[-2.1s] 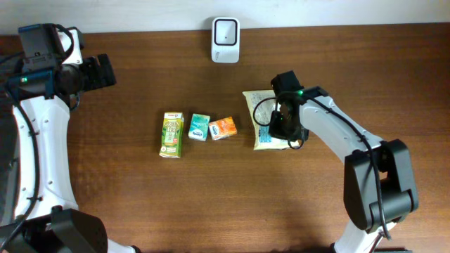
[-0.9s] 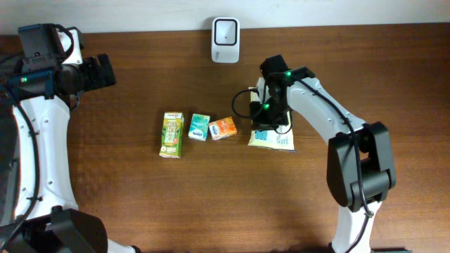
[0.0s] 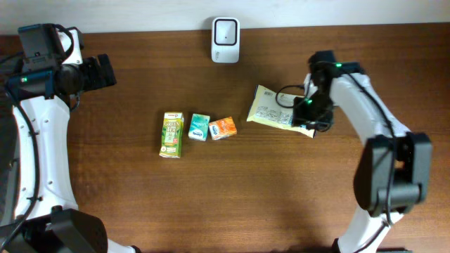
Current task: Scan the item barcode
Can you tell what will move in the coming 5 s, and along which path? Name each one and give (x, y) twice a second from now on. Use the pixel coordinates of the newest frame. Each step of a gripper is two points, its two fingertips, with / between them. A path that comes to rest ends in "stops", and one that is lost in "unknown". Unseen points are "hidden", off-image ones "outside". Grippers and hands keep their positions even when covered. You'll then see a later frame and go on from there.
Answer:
pale yellow snack bag: (283, 111) (283, 111) (266, 105) (268, 92) (269, 79) (271, 69) hidden (229, 13) (231, 15) (249, 25) (328, 72)
robot's right gripper: (293, 124)/(306, 126) (301, 114)/(319, 129) (281, 118)/(281, 119) (303, 116)/(303, 116) (286, 86)/(286, 86) (293, 59)/(293, 59) (263, 4)/(263, 4) (235, 11)/(235, 11) (234, 12)/(234, 12) (240, 17)/(240, 17) (363, 70)/(363, 70)

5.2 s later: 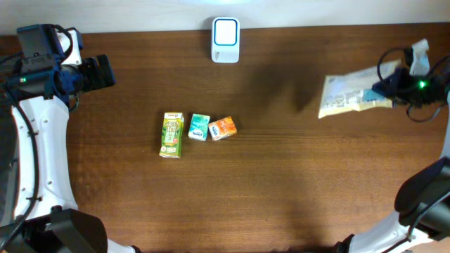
pale yellow snack bag: (359, 90) (362, 105) (365, 119) stops
orange tissue pack: (223, 128) (223, 128) (223, 128) (226, 127) (235, 123) (241, 121) (241, 122) (260, 65) (269, 39) (232, 5) hidden
teal tissue pack: (199, 126) (199, 126) (199, 126) (198, 123) (196, 118) stops
robot's right gripper: (374, 88)/(374, 88) (402, 91)/(424, 111) (228, 95)/(245, 87) (202, 140)/(203, 139) (240, 104)/(241, 104) (244, 119)/(254, 120) (246, 125)/(247, 125) (265, 70)/(265, 70) (274, 48)/(274, 48) (242, 12)/(243, 12) (238, 25)/(238, 24)

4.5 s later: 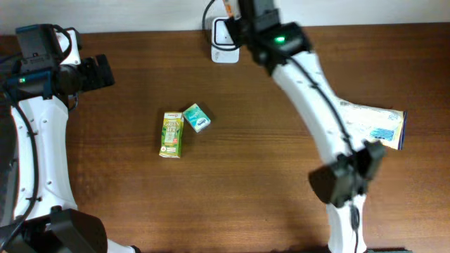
orange tissue pack: (232, 5) hidden hidden hidden (284, 70) (298, 92) (311, 114) (314, 118) stops
teal tissue pack: (197, 117) (197, 117) (197, 117) (197, 117) (197, 117) (197, 117) (197, 117) (209, 122) (224, 127) (231, 119) (228, 120)
robot's right gripper: (242, 12)/(243, 12) (238, 25)/(238, 24) (242, 30)/(242, 30) (238, 28)/(239, 28) (311, 97)/(311, 97) (315, 104)/(330, 105) (195, 100)/(200, 100) (210, 127)/(216, 126) (204, 141)/(211, 138) (241, 111)/(247, 112) (201, 108)/(209, 107)

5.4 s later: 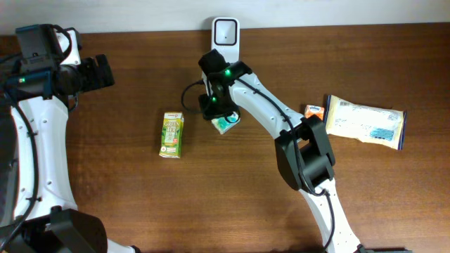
teal tissue pack: (226, 120) (238, 118) (239, 116) (234, 116) (229, 115) (223, 84) (227, 63) (231, 46) (233, 4) hidden hidden
robot's right gripper: (205, 118)/(214, 116) (230, 100)/(241, 98) (239, 110)/(247, 105) (242, 118)/(248, 115) (243, 127)/(244, 127) (229, 83)/(229, 83) (231, 76)/(231, 76) (238, 63)/(239, 63) (240, 15)/(240, 15) (239, 35)/(239, 35) (239, 34)/(239, 34)

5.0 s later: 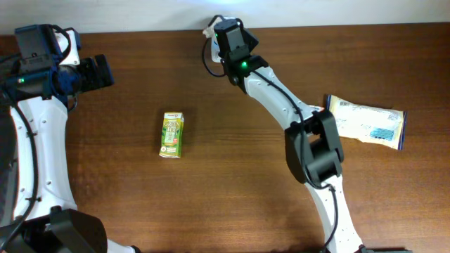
teal tissue pack: hidden (295, 67) (306, 97) (315, 121) stops
green tea carton: (172, 134) (172, 134) (172, 134) (172, 134) (172, 134) (173, 134) (180, 137) (188, 138) (191, 134) (194, 131) (192, 128)
robot's right gripper: (239, 34)/(239, 34) (305, 81)/(305, 81) (313, 120)/(324, 123) (217, 89)/(232, 89) (168, 150)/(180, 146) (180, 136)/(193, 132) (212, 136)/(224, 135) (190, 107)/(201, 102) (200, 126)/(211, 119) (219, 164)/(232, 154) (190, 158)/(200, 147)

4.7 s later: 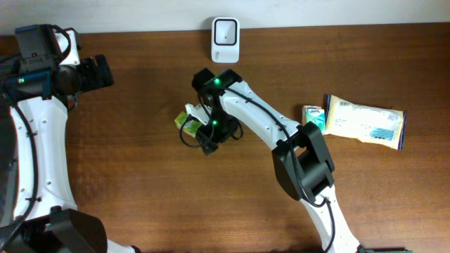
green tea carton: (195, 129) (190, 127) (183, 126) (174, 132) (177, 138) (177, 141) (177, 139) (187, 111) (216, 56) (226, 36) (234, 21)
robot's right gripper: (206, 154)/(218, 143) (200, 121)/(213, 112) (188, 143)/(197, 139) (187, 140)/(187, 140) (193, 151)/(207, 134) (190, 161)/(203, 139) (186, 149)/(191, 141) (192, 135)/(192, 135) (229, 67)/(229, 67) (234, 68)/(234, 67) (244, 21)/(244, 21)

